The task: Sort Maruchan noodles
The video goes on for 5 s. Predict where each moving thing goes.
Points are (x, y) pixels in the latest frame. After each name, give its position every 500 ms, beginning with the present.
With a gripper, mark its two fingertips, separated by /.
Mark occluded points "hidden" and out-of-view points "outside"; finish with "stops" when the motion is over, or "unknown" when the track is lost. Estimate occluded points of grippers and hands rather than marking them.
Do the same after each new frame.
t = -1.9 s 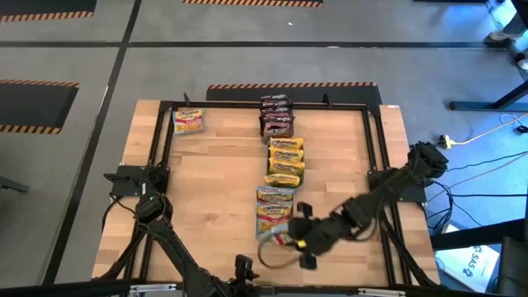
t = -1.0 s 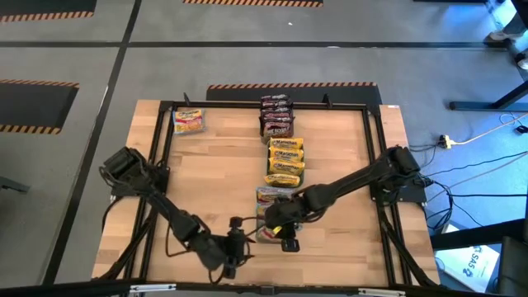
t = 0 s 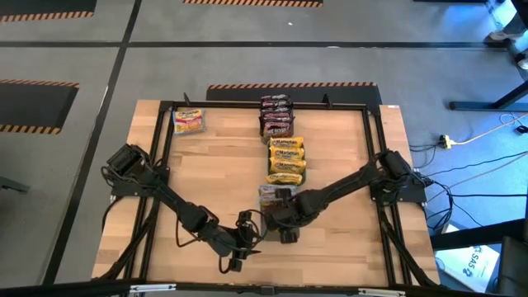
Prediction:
light blue Maruchan noodle packet: (188, 121) (188, 121) (188, 121) (188, 121) (188, 121) (188, 121) (189, 124) (189, 127) hidden hidden (195, 160)
robot's left gripper: (264, 239)/(262, 251) (264, 239)/(262, 251) (264, 239)/(262, 251) (256, 233)/(254, 244) (236, 182)/(236, 193) (217, 138)/(222, 146) (189, 119)/(197, 123) (189, 124)/(197, 127) (197, 149)/(203, 155) (205, 170)/(209, 178) (213, 158)/(216, 167)
robot's right gripper: (277, 219)/(276, 212) (275, 220)/(275, 208) (277, 221)/(276, 206) (288, 231)/(286, 214) (296, 210)/(296, 194) (291, 206)/(293, 192) (289, 204)/(291, 189) stops

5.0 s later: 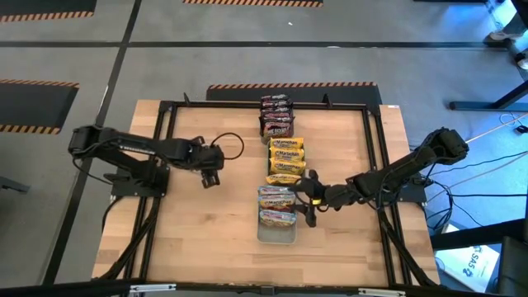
light blue Maruchan noodle packet: (195, 160) (196, 157) (198, 153) (207, 160) (216, 167) (225, 175) (232, 181) stops
robot's left gripper: (213, 158)/(216, 167) (197, 161)/(199, 172) (191, 158)/(193, 168) (198, 159)/(199, 160) (207, 177)/(207, 177) (214, 183)/(214, 183) (222, 188)/(222, 188) (224, 187)/(224, 187) (225, 187)/(225, 187) (225, 176)/(226, 184) (226, 176)/(229, 191)
robot's right gripper: (286, 206)/(288, 191) (287, 207)/(288, 192) (287, 206)/(289, 191) (287, 206)/(289, 191) (286, 206)/(288, 192) (281, 204)/(282, 189) (255, 193)/(254, 177) (240, 189)/(238, 174) (240, 187)/(238, 180) stops

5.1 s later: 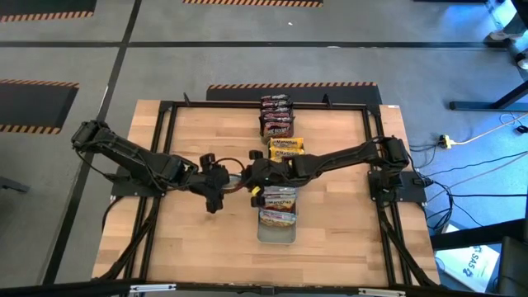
light blue Maruchan noodle packet: (235, 181) (242, 189) (248, 197) (271, 215) (285, 231) (279, 230) stops
robot's left gripper: (227, 176)/(229, 190) (230, 178)/(231, 185) (232, 182)/(233, 188) (256, 207)/(255, 214) (277, 226)/(276, 233) (270, 225)/(270, 231) (277, 226)/(276, 237) (273, 218)/(271, 232) (247, 207)/(244, 219) (232, 192)/(231, 204) (233, 177)/(231, 189)
robot's right gripper: (239, 183)/(239, 178) (237, 185)/(237, 177) (270, 200)/(268, 183) (306, 227)/(308, 211) (327, 245)/(330, 230) (328, 247)/(331, 232) (327, 244)/(330, 229) (322, 245)/(326, 230) (304, 209)/(305, 205) (294, 179)/(294, 179) (312, 166)/(312, 165)

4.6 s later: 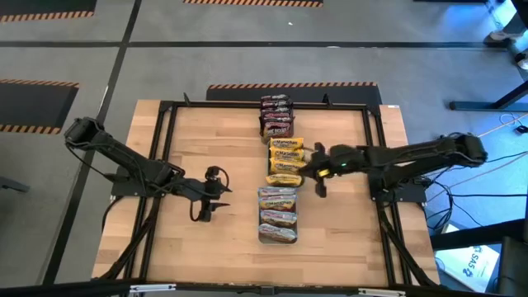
robot's left gripper: (232, 192)/(230, 204) (231, 172)/(230, 184) (224, 161)/(224, 173) (213, 158)/(213, 170) stops
robot's right gripper: (296, 175)/(296, 175) (315, 163)/(315, 162) (319, 164)/(318, 163) (327, 165)/(327, 164) stops

